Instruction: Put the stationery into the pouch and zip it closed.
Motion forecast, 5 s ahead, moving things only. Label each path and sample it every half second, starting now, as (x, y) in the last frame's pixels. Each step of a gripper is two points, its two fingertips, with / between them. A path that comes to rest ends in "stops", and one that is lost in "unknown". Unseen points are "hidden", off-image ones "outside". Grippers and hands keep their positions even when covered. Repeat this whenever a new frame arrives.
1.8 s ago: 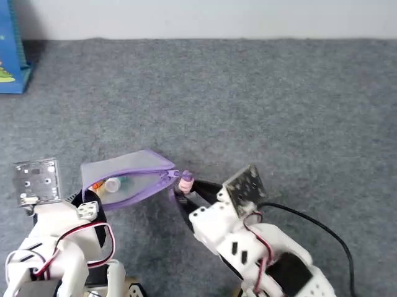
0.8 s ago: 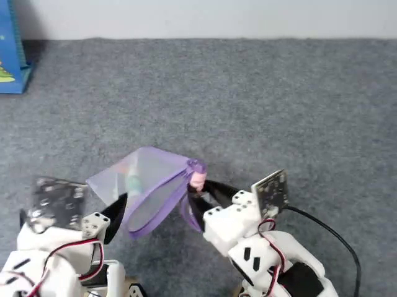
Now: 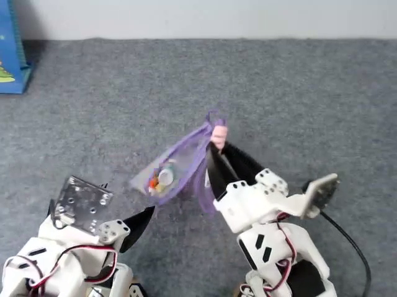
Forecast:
purple-trimmed mesh zipper pouch with stationery: (174, 166) (212, 165) (250, 164) (259, 174) (261, 181) (262, 186) (262, 186) (262, 186) (262, 187) (259, 191) (256, 195)
left gripper: (107, 183)/(155, 206) (106, 185)/(155, 203) (104, 187)/(155, 200) (111, 176)/(160, 190) (132, 172)/(177, 191) (157, 176)/(197, 203) (172, 181)/(208, 214) (188, 174)/(220, 211) (202, 169)/(228, 208) (206, 170)/(219, 197) (198, 174)/(201, 184)
right gripper: (210, 143)/(220, 140) (203, 149)/(213, 147) (196, 156)/(207, 153) (198, 170)/(210, 164) (202, 181)/(214, 173) (207, 189)/(218, 180) stops

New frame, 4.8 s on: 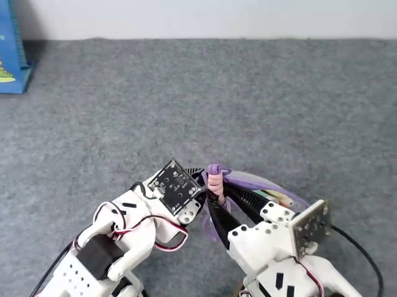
purple-trimmed mesh zipper pouch with stationery: (256, 196) (257, 195) (262, 195) (258, 194) (260, 195) (261, 196) (260, 197) (260, 196) (259, 198) (261, 187) (254, 172)
left gripper: (205, 170)/(209, 184) (190, 179)/(192, 184) (177, 183)/(216, 230) (163, 174)/(208, 220) (155, 172)/(205, 214) (159, 171)/(209, 213) (174, 172)/(217, 214) (189, 164)/(224, 207) (212, 175)/(236, 222) (225, 173)/(230, 201) (219, 177)/(223, 193)
right gripper: (207, 191)/(220, 182) (207, 191)/(218, 182) (208, 187)/(220, 180) (203, 195)/(215, 188) (212, 200)/(225, 193) (218, 202)/(230, 196) (217, 205)/(229, 198) (215, 206)/(228, 199) (216, 209)/(228, 200) (220, 210)/(231, 201) (230, 201)/(242, 195)

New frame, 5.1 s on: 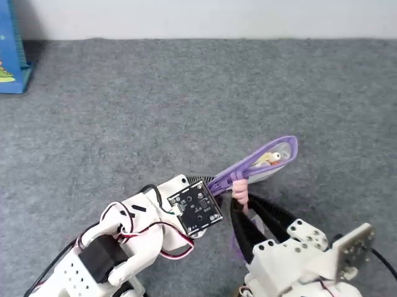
purple-trimmed mesh zipper pouch with stationery: (253, 169) (251, 173) (249, 171) (246, 166) (246, 166) (243, 166) (243, 166) (244, 166) (245, 166) stops
left gripper: (218, 178)/(222, 192) (211, 183)/(217, 192) (208, 182)/(215, 192) (204, 180)/(210, 189) (204, 180)/(210, 189) (203, 179)/(209, 188) (203, 179)/(209, 188) (203, 179)/(209, 188) (204, 180)/(210, 189) stops
right gripper: (233, 199)/(244, 194) (261, 184)/(267, 179) (259, 178)/(264, 175) (240, 191)/(249, 187) (228, 184)/(255, 178) (220, 206)/(238, 197) (227, 216)/(245, 205) (211, 213)/(228, 198) (221, 196)/(234, 185) (245, 187)/(258, 174) (277, 170)/(292, 159)

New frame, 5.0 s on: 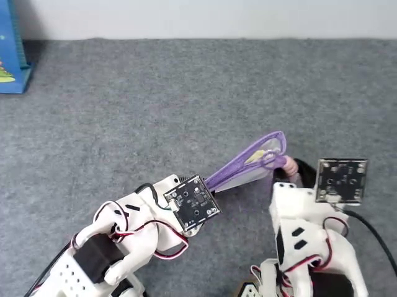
purple-trimmed mesh zipper pouch with stationery: (247, 165) (251, 167) (252, 166) (247, 157) (242, 147) (230, 128) (219, 124) stops
left gripper: (207, 181)/(213, 189) (209, 180)/(215, 190) (207, 176)/(216, 187) (191, 159)/(210, 172) (179, 143)/(210, 161) (174, 137)/(212, 157) (174, 137)/(206, 154) (166, 142)/(172, 145) (136, 160)/(141, 161) (132, 175)/(138, 176) (134, 189)/(140, 190)
right gripper: (277, 170)/(292, 159) (306, 156)/(325, 148) (324, 145)/(344, 140) (296, 147)/(314, 143) (270, 140)/(285, 140) (250, 147)/(275, 142) (252, 155)/(275, 150) (257, 158)/(265, 158) (258, 174)/(265, 174) (265, 187)/(272, 186) (263, 201)/(270, 201)

